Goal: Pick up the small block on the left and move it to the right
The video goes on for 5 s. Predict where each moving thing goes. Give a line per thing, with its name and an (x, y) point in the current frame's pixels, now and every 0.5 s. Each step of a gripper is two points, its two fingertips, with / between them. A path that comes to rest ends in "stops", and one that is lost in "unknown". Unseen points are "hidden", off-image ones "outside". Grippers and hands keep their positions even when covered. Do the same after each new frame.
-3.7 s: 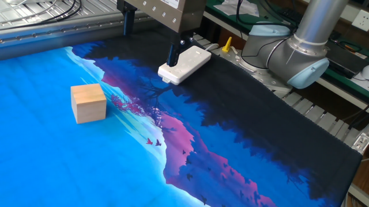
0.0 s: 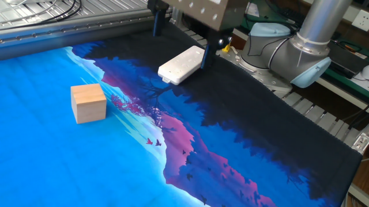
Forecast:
gripper: (183, 52)/(180, 50) (186, 58)/(183, 56) (180, 63)/(178, 61) (203, 78)/(155, 54) (189, 71)/(158, 56) (169, 65)/(140, 45) (163, 62)/(136, 41) (150, 53)/(147, 50) (150, 53)/(147, 50) (157, 57)/(154, 55) (176, 62)/(173, 60)

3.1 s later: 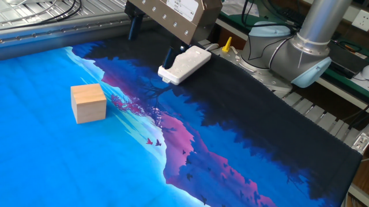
gripper: (163, 62)/(136, 41) (150, 53)/(147, 50) (150, 53)/(147, 50) (157, 57)/(154, 55) (175, 62)/(172, 61) (146, 57)/(143, 55) (128, 53)/(125, 51) (139, 55)/(136, 53) (156, 57)/(154, 55) (142, 52)/(140, 51) (110, 54)/(108, 52)

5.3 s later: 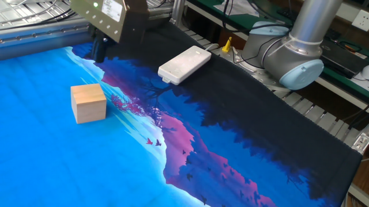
gripper: (98, 62)/(94, 59) (97, 69)/(82, 60) (90, 69)/(76, 58) (101, 68)/(88, 57) (110, 67)/(97, 57) (109, 76)/(89, 62) (101, 80)/(82, 65) (95, 81)/(85, 67) (88, 80)/(83, 69) (86, 90)/(76, 73) (83, 91)/(72, 74)

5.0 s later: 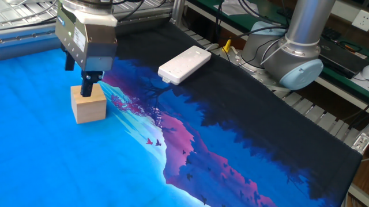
gripper: (83, 91)/(72, 74) (81, 94)/(69, 77) (79, 98)/(67, 81) (83, 99)/(70, 83) (94, 98)/(80, 82) (88, 100)/(74, 83) (86, 108)/(72, 91) (91, 106)/(75, 90) (95, 101)/(79, 86) (97, 99)/(81, 84) (98, 99)/(82, 84)

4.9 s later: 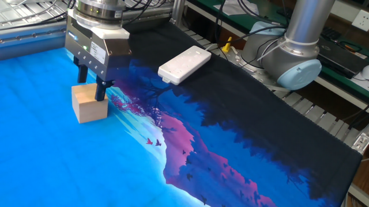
gripper: (98, 99)/(82, 84) (97, 99)/(81, 84) (98, 104)/(76, 84) (96, 107)/(74, 87) (95, 110)/(73, 90) (97, 111)/(75, 91) (98, 107)/(82, 93) (97, 106)/(81, 91) (89, 98)/(87, 96) (88, 97)/(86, 96) (86, 99)/(85, 97)

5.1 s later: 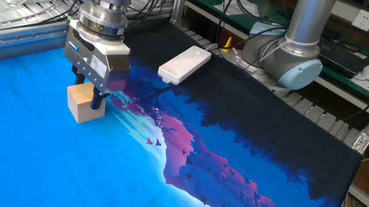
wooden cube block: (86, 102) (88, 103) (94, 95) (101, 89) (113, 93) (126, 104) (147, 118) (167, 138) (179, 163) (176, 181) (171, 192)
gripper: (86, 100)/(85, 98) (87, 101)/(85, 99) (92, 94)/(91, 92) (102, 85)/(100, 83) (112, 89)/(110, 88) (126, 100)/(125, 98) (145, 112)/(143, 110) (168, 132)/(166, 129) (182, 157)/(180, 154) (178, 175)/(176, 172) (171, 188)/(170, 185)

